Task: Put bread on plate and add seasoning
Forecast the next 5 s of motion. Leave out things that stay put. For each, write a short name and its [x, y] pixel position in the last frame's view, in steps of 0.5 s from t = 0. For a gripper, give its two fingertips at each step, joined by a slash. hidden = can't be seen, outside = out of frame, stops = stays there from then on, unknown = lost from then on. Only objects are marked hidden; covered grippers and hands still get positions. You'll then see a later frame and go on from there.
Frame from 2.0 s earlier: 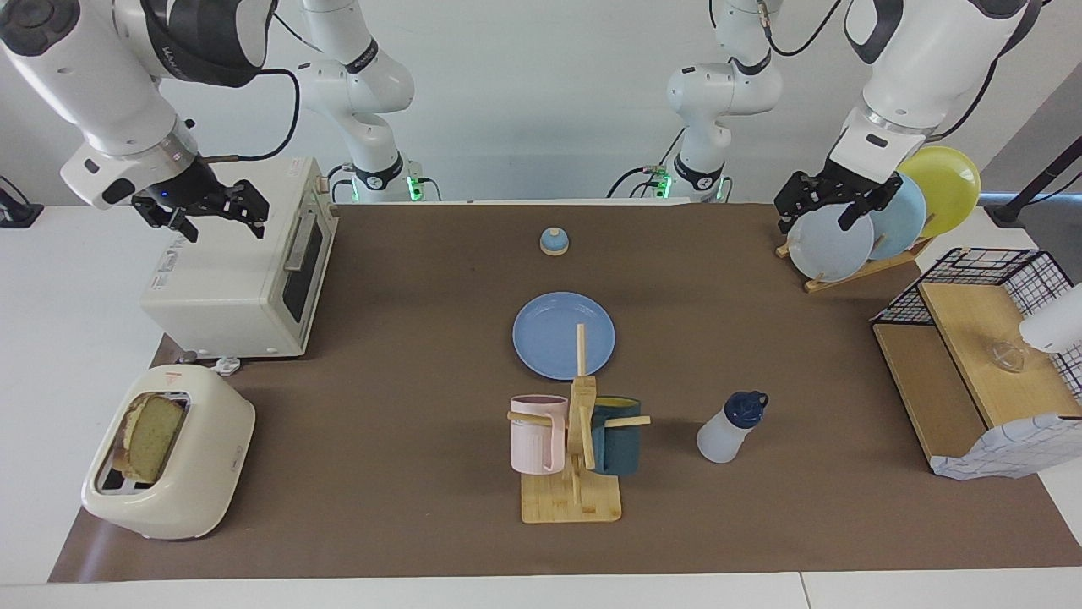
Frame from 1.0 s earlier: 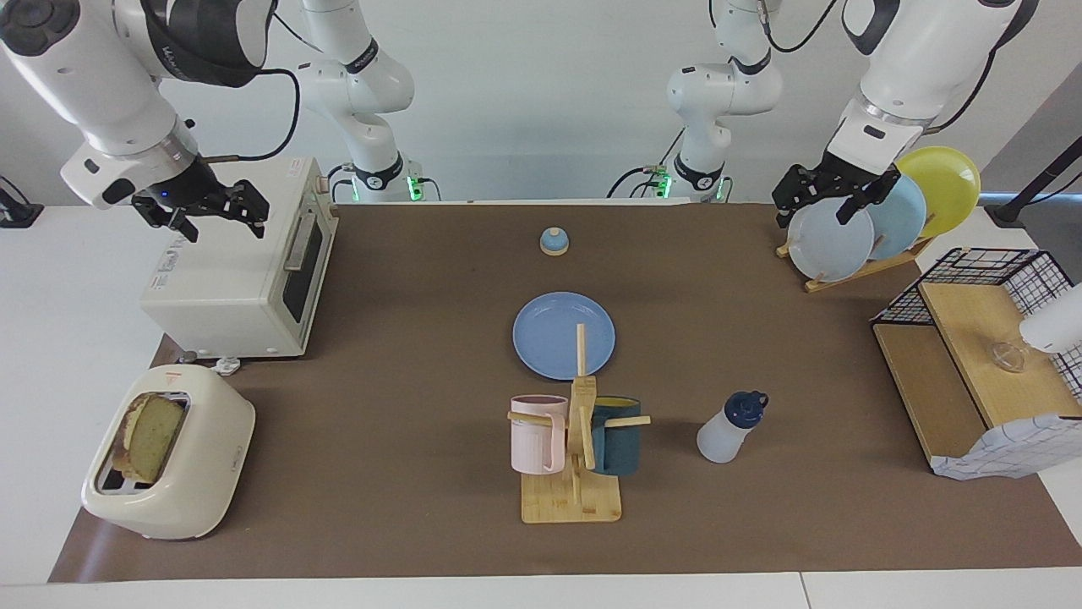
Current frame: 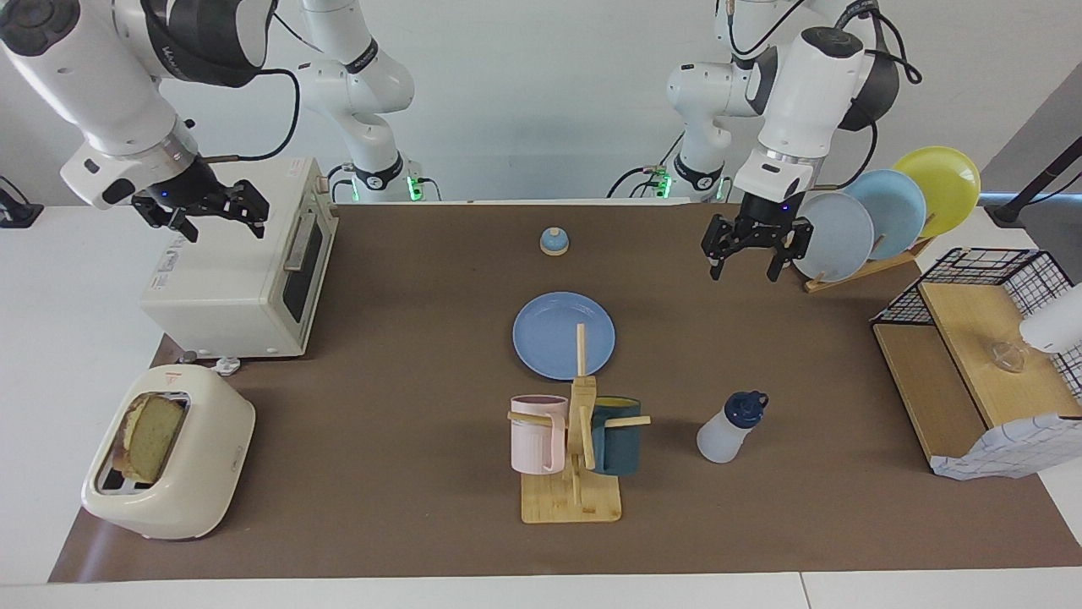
bread slice: [149, 440] [149, 440] [149, 440] [149, 440] [149, 440] [149, 440] [149, 440] [149, 440] [150, 441] [149, 430] [287, 338]
robot's left gripper: [723, 275]/[775, 275] [705, 309]/[754, 311] [687, 339]/[735, 344] [683, 347]/[731, 352] [682, 362]/[730, 367] [694, 380]/[742, 384] [701, 399]/[751, 401] [702, 408]/[753, 409] [703, 415]/[754, 415] [708, 421]/[758, 418] [712, 426]/[764, 423]
robot's right gripper: [197, 238]/[259, 235] [197, 238]/[259, 235] [197, 238]/[259, 235] [199, 239]/[261, 235] [165, 293]/[237, 285] [82, 378]/[165, 369] [92, 418]/[170, 407] [107, 427]/[167, 418] [127, 428]/[147, 424] [129, 395]/[136, 394] [267, 298]/[272, 296]

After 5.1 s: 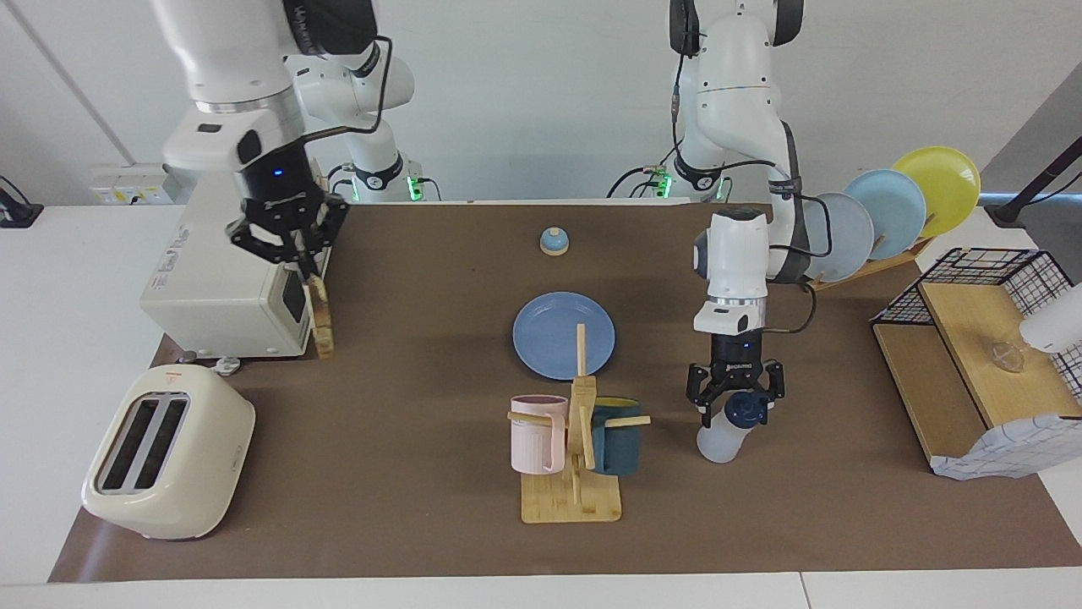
bread slice: [321, 316] [431, 301] [537, 293] [585, 299] [586, 315] [572, 324] [573, 321] [569, 322] [559, 329] [548, 337] [548, 337]
seasoning bottle with blue cap: [729, 430] [729, 430] [729, 430] [729, 430] [729, 430] [733, 429] [744, 424] [751, 403] [758, 353] [757, 290] [749, 247]
robot's left gripper: [712, 427]/[764, 423] [713, 433]/[764, 429] [714, 434]/[765, 429] [714, 434]/[764, 430] [723, 439]/[753, 436] [730, 440]/[755, 438] [743, 430]/[768, 428] [744, 407]/[770, 406] [753, 356]/[782, 359] [744, 298]/[772, 307] [737, 241]/[761, 255]
robot's right gripper: [312, 282]/[318, 280] [469, 267]/[473, 265] [555, 280]/[559, 279] [577, 293]/[580, 292] [570, 306]/[573, 305] [556, 315]/[559, 314] [560, 311]/[563, 310] [551, 314]/[555, 313] [533, 320]/[556, 313] [508, 327]/[552, 312] [483, 336]/[527, 320]

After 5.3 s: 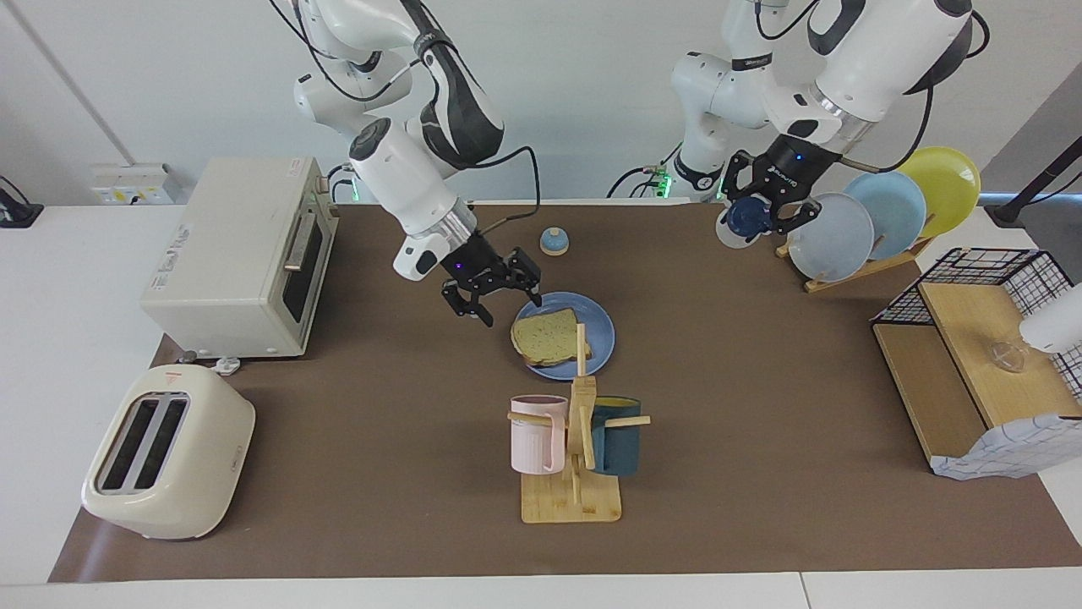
seasoning bottle with blue cap: [744, 222] [713, 189] [697, 173] [692, 168] stops
robot's left gripper: [724, 213]/[745, 231] [693, 181]/[707, 198] [685, 169]/[698, 188] [684, 165]/[694, 182] stops
robot's right gripper: [502, 313]/[547, 294] [528, 249]/[574, 231] [580, 164]/[618, 148] [621, 155]/[653, 140] [639, 160]/[662, 150] [648, 154]/[669, 144] [652, 152]/[667, 145] [656, 151]/[661, 149] [653, 154]/[656, 153] [641, 162]/[644, 160] [605, 180]/[649, 160]

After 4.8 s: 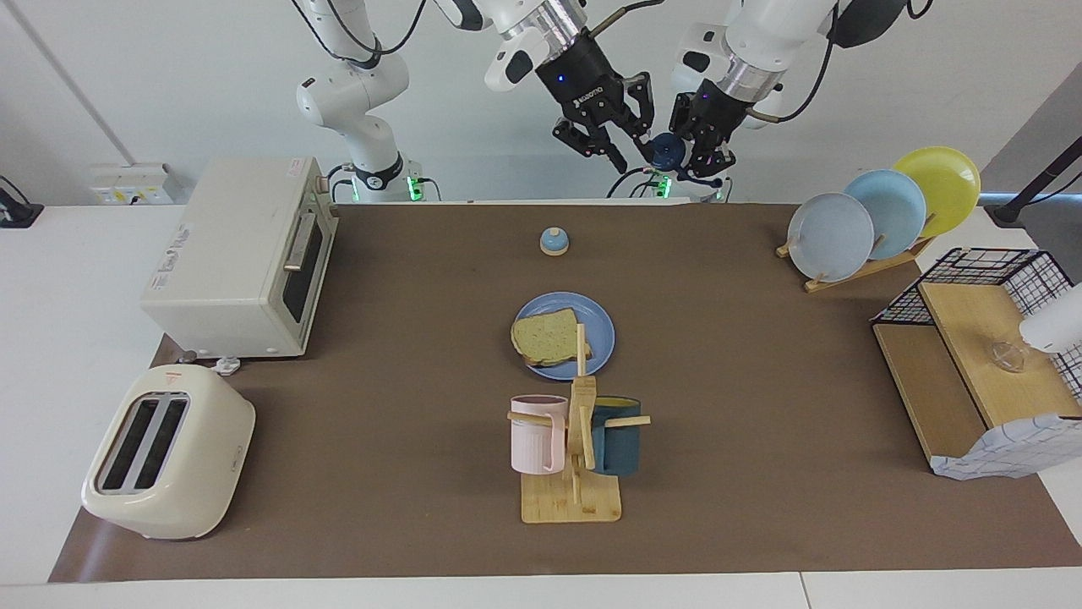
seasoning bottle with blue cap: [686, 166] [683, 166] [673, 168] [661, 182] [645, 208] [622, 237] [624, 249] [630, 259] [636, 273] [639, 291] [652, 306]
robot's left gripper: [677, 162]/[686, 178] [677, 163]/[686, 179] [664, 161]/[674, 176] [655, 188]/[665, 200] [641, 211]/[651, 223] [613, 245]/[621, 256] [622, 258]/[629, 268] [628, 272]/[632, 282] [640, 275]/[643, 284] [641, 295]/[643, 305] [652, 312]/[653, 321]
robot's right gripper: [629, 170]/[651, 161] [534, 215]/[591, 192] [357, 257]/[417, 248] [251, 235]/[313, 241] [239, 239]/[303, 244] [242, 236]/[305, 241] [226, 233]/[288, 240] [219, 233]/[281, 240] [206, 235]/[265, 240] stops

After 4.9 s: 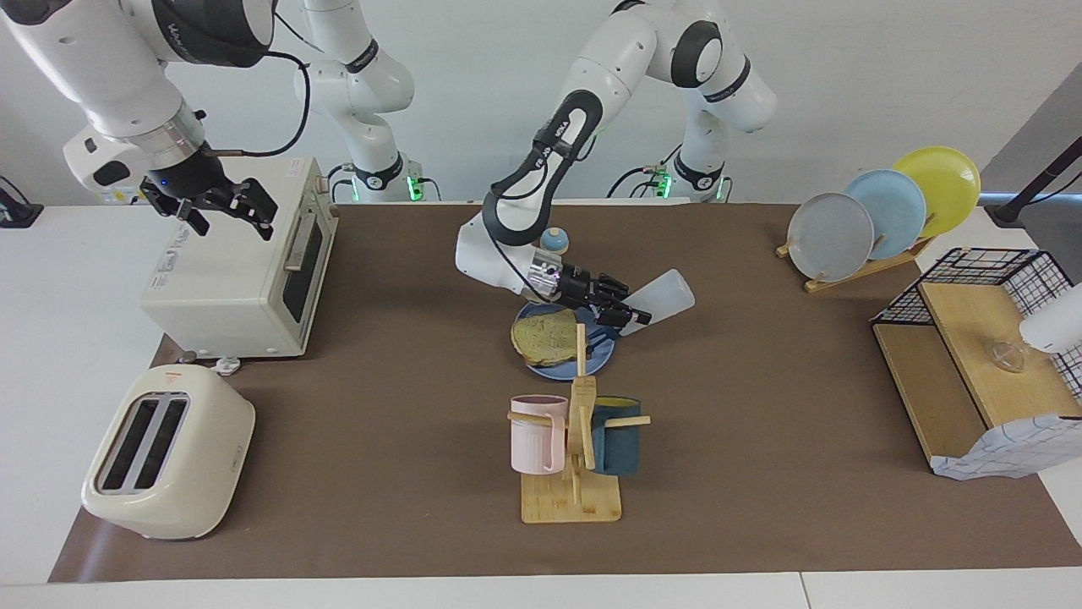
seasoning bottle with blue cap: [647, 304] [664, 310] [654, 301] [611, 272] [617, 275] [637, 289] [657, 310] [612, 283] [617, 261] [650, 250] [689, 242]
robot's left gripper: [650, 311]/[652, 321] [671, 318]/[673, 328] [659, 314]/[661, 323] [611, 278]/[611, 287] [620, 282]/[620, 290] [661, 313]/[664, 323] [663, 319]/[666, 329] [612, 288]/[613, 297] [615, 270]/[618, 276] [637, 264]/[645, 270] [682, 253]/[697, 258]

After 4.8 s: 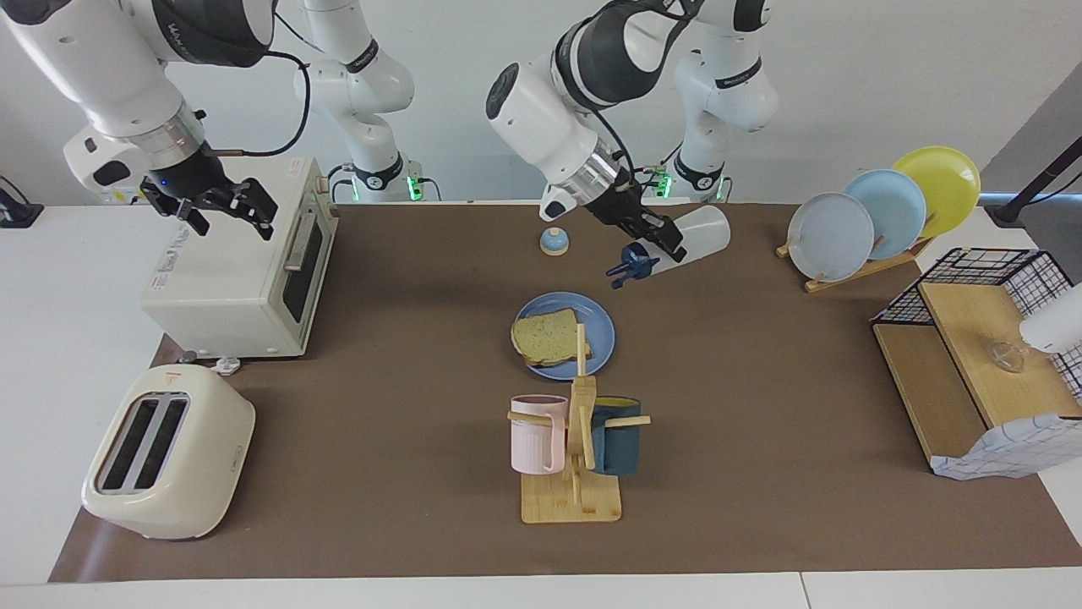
seasoning bottle with blue cap: [680, 242] [711, 242] [761, 244] [794, 281] [789, 318] [776, 344] [758, 375] [743, 399] [739, 407] stops
robot's left gripper: [669, 254]/[682, 259] [708, 253]/[728, 257] [759, 256]/[784, 260] [778, 295]/[803, 300] [782, 324]/[806, 328] [776, 347]/[798, 349] [758, 382]/[779, 384] [745, 409]/[765, 409] [737, 414]/[757, 415] stops

